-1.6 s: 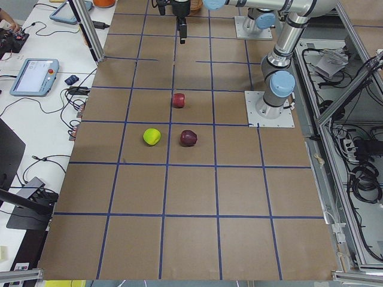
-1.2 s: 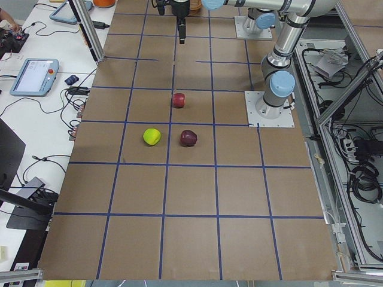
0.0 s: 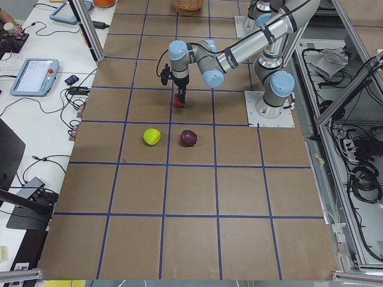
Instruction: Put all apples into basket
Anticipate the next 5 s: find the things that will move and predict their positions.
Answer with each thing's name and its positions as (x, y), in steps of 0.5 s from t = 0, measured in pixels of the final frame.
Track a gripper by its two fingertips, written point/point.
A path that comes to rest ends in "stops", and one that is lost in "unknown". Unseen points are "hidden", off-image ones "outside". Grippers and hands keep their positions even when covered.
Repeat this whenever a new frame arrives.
red apple: (178, 100) (178, 101) (177, 101) (177, 102) (176, 100) (173, 92) (171, 80) (171, 55) hidden hidden hidden
robot's left gripper: (183, 103)/(184, 90) (183, 109)/(183, 96) (180, 108)/(180, 95) (178, 106)/(178, 93) (180, 107)/(180, 93) (177, 107)/(177, 95) (173, 84)/(171, 73) (174, 61)/(172, 50) (170, 60)/(168, 48) (159, 71)/(159, 58) (167, 109)/(169, 96)
robot's right gripper: outside outside outside outside outside outside outside outside outside outside (173, 12)/(173, 3)

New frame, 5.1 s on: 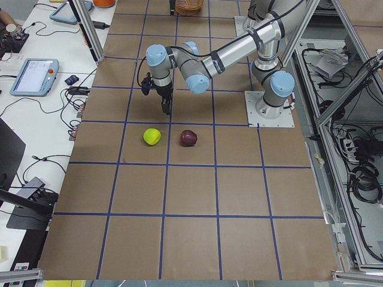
red apple: hidden hidden (172, 54) (172, 54) (172, 55) hidden hidden (165, 21) hidden hidden hidden
dark purple-red apple: (189, 138) (189, 137) (189, 137) (188, 135) (186, 129) (183, 108) (179, 86) (176, 68) (176, 63) (175, 59) hidden
robot's left gripper: (169, 113)/(170, 100) (181, 135)/(183, 120) (185, 141)/(187, 127) (187, 142)/(189, 127) (181, 137)/(183, 124) (174, 104)/(175, 92) (177, 91)/(177, 80) (176, 74)/(173, 62) (175, 65)/(173, 54) (172, 64)/(169, 52) (163, 78)/(163, 65)
robot's right gripper: (173, 15)/(172, 6) (171, 41)/(170, 32) (172, 53)/(170, 45) (173, 57)/(171, 49) (174, 60)/(173, 52) (174, 61)/(172, 54) (171, 57)/(170, 50) (165, 26)/(166, 20) outside outside outside

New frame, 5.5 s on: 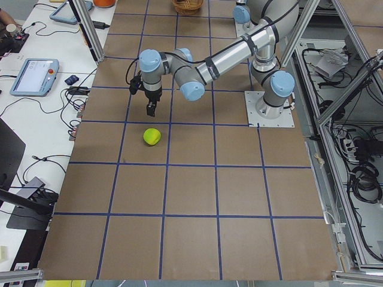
dark purple-red apple: hidden (175, 59) (176, 59) (176, 60) (176, 60) (173, 41) (171, 21) hidden hidden hidden hidden
green apple: (152, 136) (152, 136) (152, 133) (152, 129) (152, 126) (159, 99) (166, 71) (166, 60) stops
robot's left gripper: (153, 117)/(157, 103) (141, 137)/(150, 123) (145, 140)/(153, 126) (149, 144)/(156, 130) (149, 134)/(156, 120) (163, 97)/(164, 84) (169, 76)/(167, 65) (168, 66)/(166, 56) (172, 61)/(170, 50) (163, 55)/(163, 43) (178, 49)/(178, 37)
robot's right gripper: outside outside (172, 27)/(174, 21) (172, 57)/(173, 51) (174, 65)/(175, 59) (173, 60)/(174, 54) (169, 29)/(170, 23) (177, 3)/outside outside outside outside

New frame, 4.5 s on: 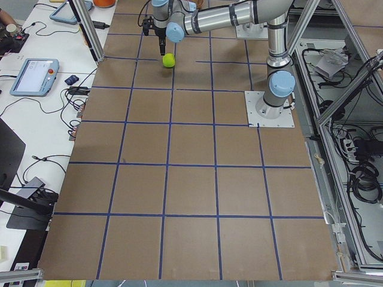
green apple: (169, 60) (169, 60) (168, 59) (168, 59) (168, 59) (168, 59) (167, 55) (166, 50) (165, 47) hidden hidden
robot's left gripper: (163, 55)/(163, 43) (178, 49)/(178, 38) (175, 46)/(175, 34) (173, 45)/(173, 33) (171, 47)/(172, 35) stops
robot's right gripper: outside outside (181, 4)/outside (172, 25)/(174, 19) (164, 45)/(166, 38) (169, 59)/(169, 51) (171, 64)/(171, 55) (170, 63)/(170, 55) (168, 33)/(169, 25) (179, 4)/outside (187, 6)/outside

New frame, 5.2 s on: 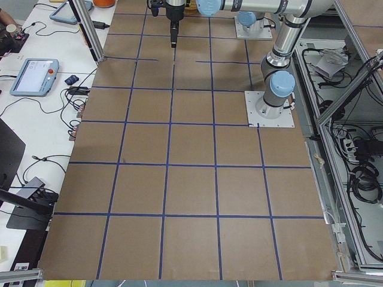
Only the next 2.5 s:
robot's right gripper: (188, 7)/outside outside outside outside outside outside

